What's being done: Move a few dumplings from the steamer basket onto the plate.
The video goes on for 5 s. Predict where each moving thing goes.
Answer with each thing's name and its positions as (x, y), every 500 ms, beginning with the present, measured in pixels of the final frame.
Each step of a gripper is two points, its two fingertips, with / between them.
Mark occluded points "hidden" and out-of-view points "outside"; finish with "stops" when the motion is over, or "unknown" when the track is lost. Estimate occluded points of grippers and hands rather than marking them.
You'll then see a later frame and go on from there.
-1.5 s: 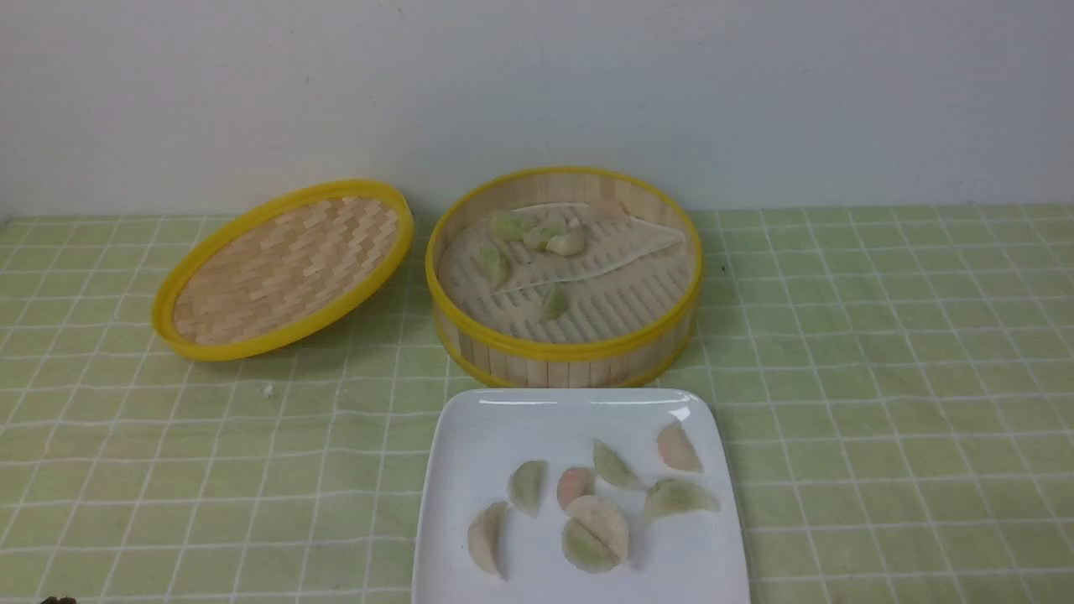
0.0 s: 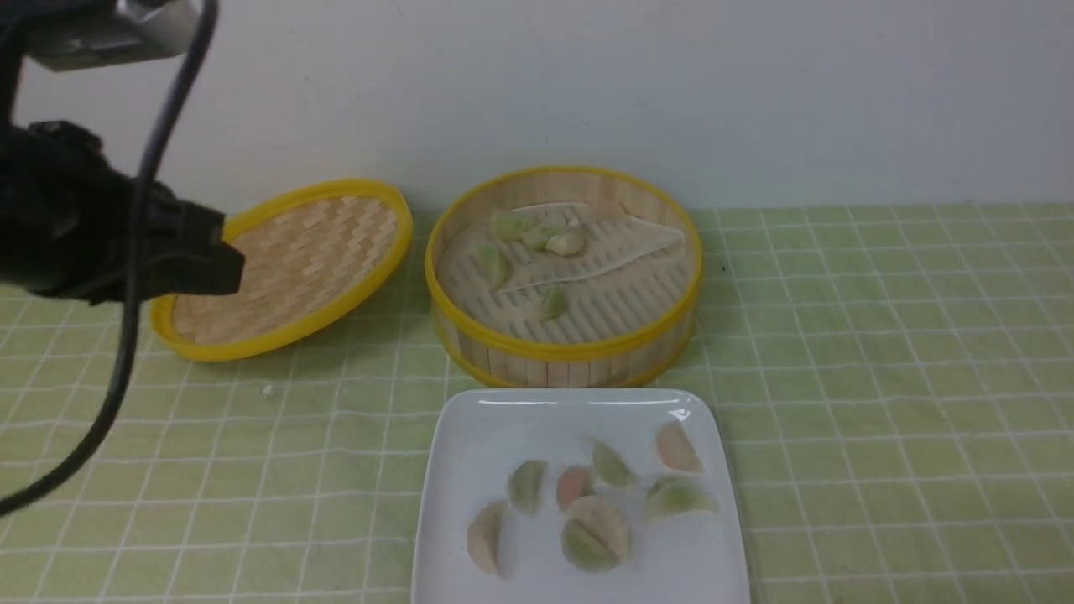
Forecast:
green dumpling: (554, 302) (554, 302) (554, 302) (554, 302) hidden hidden (512, 436) (490, 451) stops
green dumpling: (492, 262) hidden hidden hidden (488, 257) hidden hidden (524, 262) (523, 263) (520, 267) (513, 246)
green dumpling: (510, 225) hidden hidden hidden hidden hidden hidden (517, 253) (517, 253) hidden hidden
green dumpling: (542, 233) hidden hidden hidden hidden hidden hidden (549, 260) (549, 260) hidden (549, 260)
cream dumpling: (566, 242) (566, 242) (566, 242) (566, 242) hidden hidden hidden (572, 265) stops
robot's left gripper: (234, 276)/(234, 276) (449, 255)/(449, 255) (535, 257)/(554, 266) (547, 292)/(570, 305) (534, 203)/(548, 212) (516, 263)/(532, 271) (523, 421)/(539, 431) (478, 257)/(538, 277) (484, 222)/(533, 228) (501, 277)/(536, 280) (503, 231)/(523, 234)

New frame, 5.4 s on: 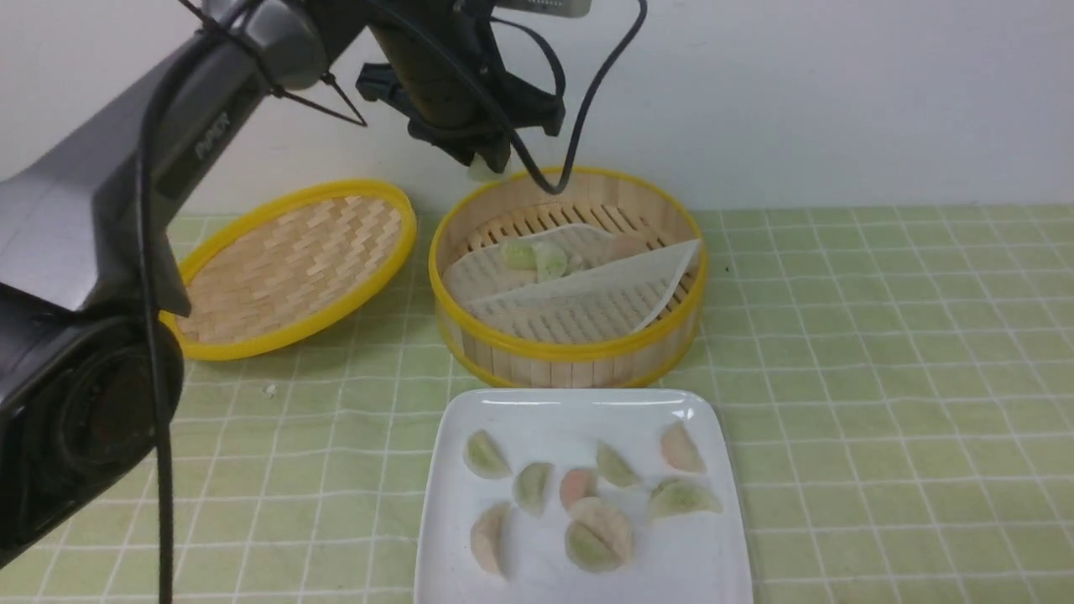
green dumpling: (485, 164) (493, 392) (510, 509) (532, 552) (529, 572) stops
robot's left gripper: (473, 151)/(496, 156) (466, 374)/(488, 380) (521, 500)/(542, 509) (521, 474)/(562, 492) (367, 303)/(367, 303) (205, 341)/(205, 341) (114, 352)/(114, 352) (61, 579)/(61, 579) outside stops

